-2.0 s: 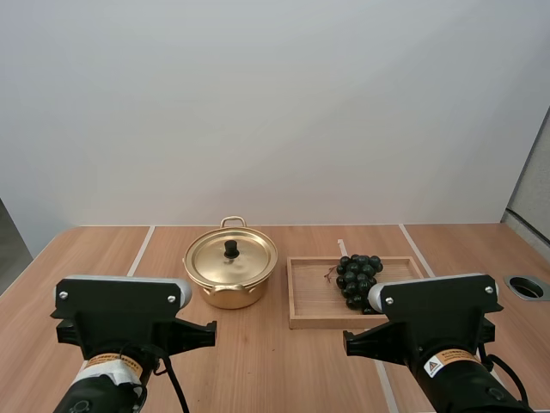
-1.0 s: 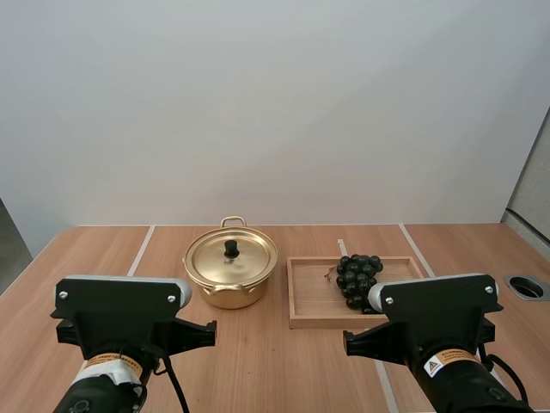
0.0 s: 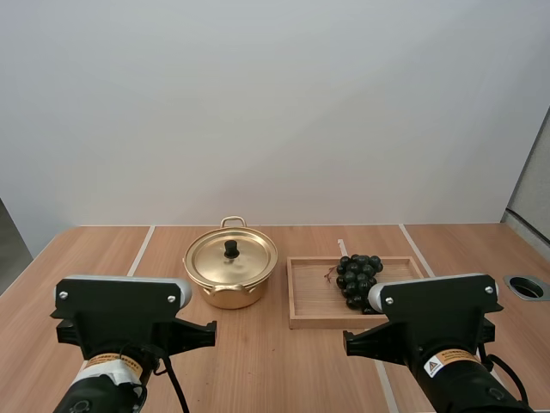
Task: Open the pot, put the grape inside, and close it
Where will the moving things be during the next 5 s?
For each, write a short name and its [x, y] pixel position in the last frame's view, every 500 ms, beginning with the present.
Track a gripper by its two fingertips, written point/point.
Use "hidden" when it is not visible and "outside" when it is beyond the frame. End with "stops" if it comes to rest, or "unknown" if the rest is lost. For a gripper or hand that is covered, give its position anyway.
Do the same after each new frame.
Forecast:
robot's left gripper: [162, 295]/[162, 295] [162, 295]/[162, 295] [162, 295]/[162, 295] [162, 295]/[162, 295] [154, 250]/[154, 250] [109, 169]/[109, 169] [124, 162]/[124, 162] [153, 185]/[153, 185] [137, 190]/[137, 190] [170, 166]/[174, 169] [174, 182]/[209, 208]
robot's right gripper: [394, 306]/[394, 306] [394, 306]/[394, 306] [394, 306]/[394, 306] [394, 306]/[394, 306] [398, 282]/[398, 282] [422, 179]/[422, 179] [412, 130]/[412, 130] [386, 157]/[386, 157] [396, 162]/[396, 162] [400, 164]/[407, 161] [380, 173]/[427, 152]

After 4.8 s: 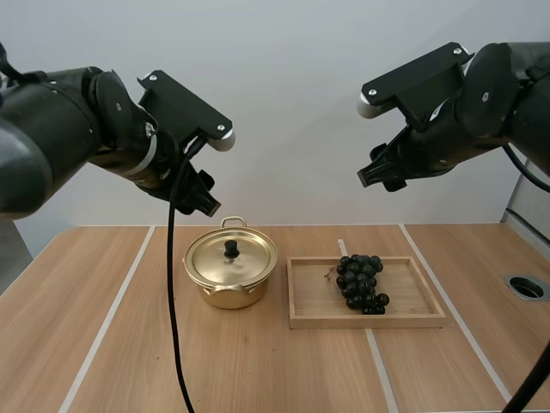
gold pot lid with black knob: [231, 256] [231, 256] [231, 256] [231, 256] [231, 256] [230, 256] [229, 237] [224, 175] [223, 142] [227, 137] [231, 132]
robot's left gripper: [166, 167]/[203, 196] [207, 195]/[238, 219] [225, 221]/[255, 239] [224, 239]/[253, 255] [222, 239]/[252, 253] [228, 246]/[240, 251] [227, 237]/[239, 243] [221, 162]/[234, 169] [211, 116]/[226, 124] [217, 117]/[232, 125] [223, 117]/[239, 124]
robot's right gripper: [381, 173]/[427, 152] [378, 177]/[425, 157] [374, 196]/[417, 179] [373, 199]/[416, 181] [373, 199]/[416, 181] [373, 199]/[416, 181] [371, 206]/[413, 191] [364, 243]/[404, 231] [355, 274]/[394, 265] [352, 292]/[390, 284] [345, 306]/[380, 298]

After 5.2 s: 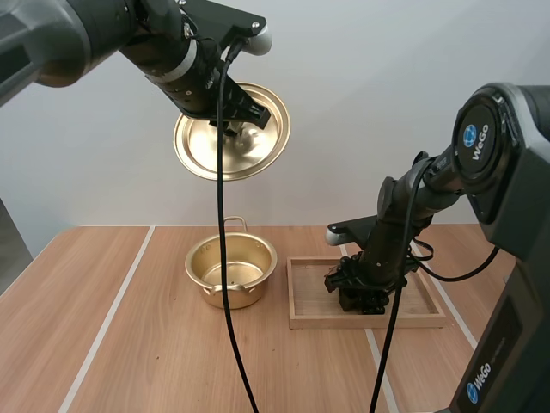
gold pot lid with black knob: [232, 132] [232, 133] [220, 80] [204, 40] [189, 0] [190, 0] [186, 0] [180, 0] stops
bunch of dark grapes: [360, 283] [358, 281] [353, 217] [296, 194] [253, 204] [245, 219] [240, 239] [236, 256] [232, 264] stops
robot's left gripper: [224, 118]/[240, 125] [223, 119]/[239, 125] [209, 70]/[228, 79] [188, 14]/[211, 24] outside outside outside stops
robot's right gripper: [345, 307]/[378, 299] [350, 301]/[369, 297] [349, 238]/[368, 233] [289, 214]/[306, 207] [256, 233]/[272, 225] [248, 254]/[263, 247] [239, 255]/[254, 250] [234, 267]/[249, 262] [233, 277]/[247, 273] [231, 284]/[245, 280] [225, 284]/[247, 278]

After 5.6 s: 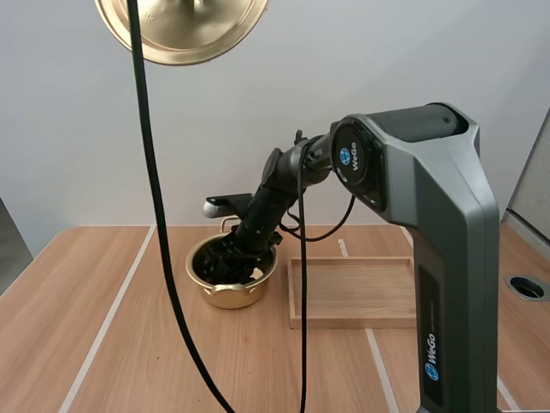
gold pot lid with black knob: [180, 0] [180, 0] [170, 0] [171, 0] [185, 0] [208, 31] [219, 112] [224, 168] [227, 200] [230, 233] [231, 247]
robot's left gripper: outside outside outside outside outside [196, 6]/[217, 15] [211, 102]/[228, 109] [219, 177]/[234, 183] [225, 203]/[239, 209] [228, 222]/[241, 228] [228, 242]/[241, 247]
robot's right gripper: [220, 278]/[247, 271] [221, 248]/[248, 238] [216, 232]/[244, 223] [273, 177]/[303, 170] [345, 129]/[381, 124] [356, 75]/[400, 67] [382, 51]/[435, 40] [384, 72]/[436, 62] [411, 72]/[411, 72] stops

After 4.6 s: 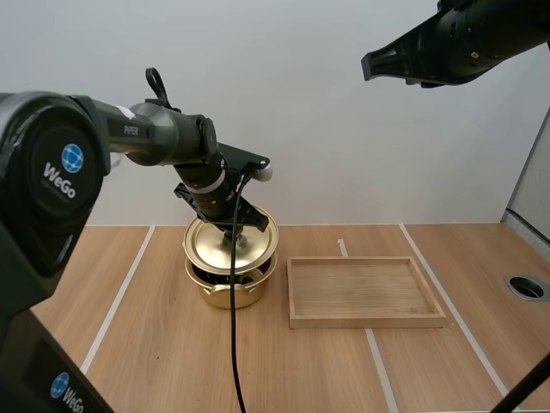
gold pot lid with black knob: [231, 239] [231, 249] [231, 256] stops
robot's left gripper: [228, 228]/[241, 233] [229, 244]/[241, 249] [229, 244]/[241, 249] [218, 234]/[250, 248] [213, 167]/[248, 182] [204, 80]/[219, 87] [171, 7]/[171, 7] outside [92, 149]/[93, 149] [127, 215]/[127, 215] [148, 246]/[149, 246]
robot's right gripper: [411, 72]/[411, 72] [411, 72]/[411, 72] [411, 72]/[411, 72] [411, 72]/[411, 72] [412, 72]/[412, 72] [412, 72]/[412, 72] [374, 64]/[374, 64] [365, 101]/[365, 101] [367, 176]/[367, 176] [368, 228]/[368, 228] [379, 244]/[379, 244]

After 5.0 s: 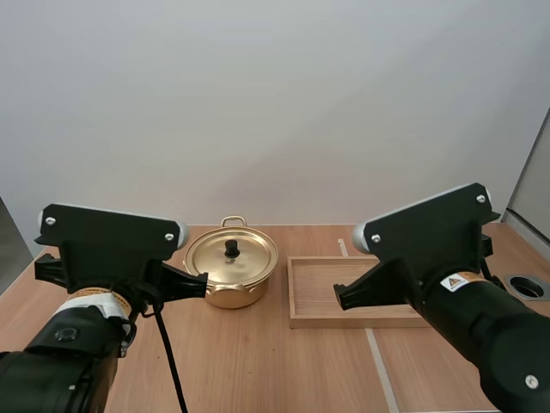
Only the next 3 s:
robot's left gripper: [148, 246]/[149, 246] [152, 271]/[152, 271] [157, 286]/[157, 286] [157, 286]/[157, 286] [157, 286]/[157, 286] [158, 284]/[158, 284] [158, 295]/[158, 295]
robot's right gripper: [379, 244]/[379, 244] [374, 291]/[374, 291] [369, 308]/[369, 308] [371, 306]/[371, 306] [369, 305]/[370, 305] [368, 305]/[368, 305] [364, 302]/[364, 301]

